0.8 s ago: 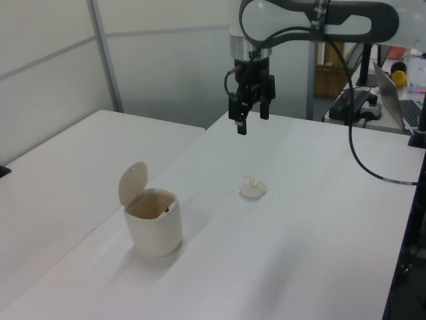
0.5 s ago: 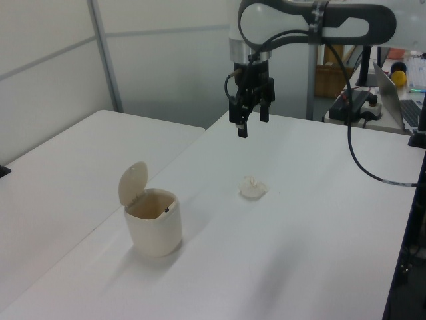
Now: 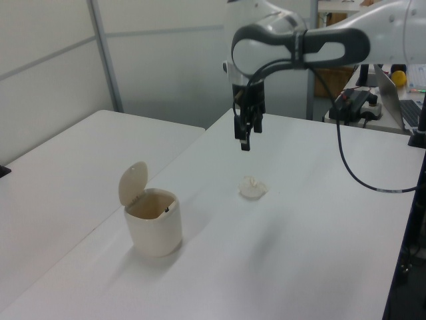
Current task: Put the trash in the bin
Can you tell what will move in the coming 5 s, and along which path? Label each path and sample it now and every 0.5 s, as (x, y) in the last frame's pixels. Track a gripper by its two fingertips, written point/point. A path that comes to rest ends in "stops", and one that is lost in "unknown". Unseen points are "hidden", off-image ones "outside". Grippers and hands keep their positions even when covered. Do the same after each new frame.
crumpled white tissue: (253, 188) (252, 188) (250, 186) (235, 178) (192, 171) (160, 185) hidden hidden hidden hidden hidden
gripper: (257, 134)/(246, 150) (253, 168)/(242, 186) (252, 184)/(244, 197) (240, 179)/(238, 183) (193, 174)/(190, 177) (161, 184)/(157, 190) (156, 182)/(143, 198) (206, 146)/(190, 163) (266, 111)/(249, 128) (266, 117)/(249, 134) (260, 124)/(242, 142)

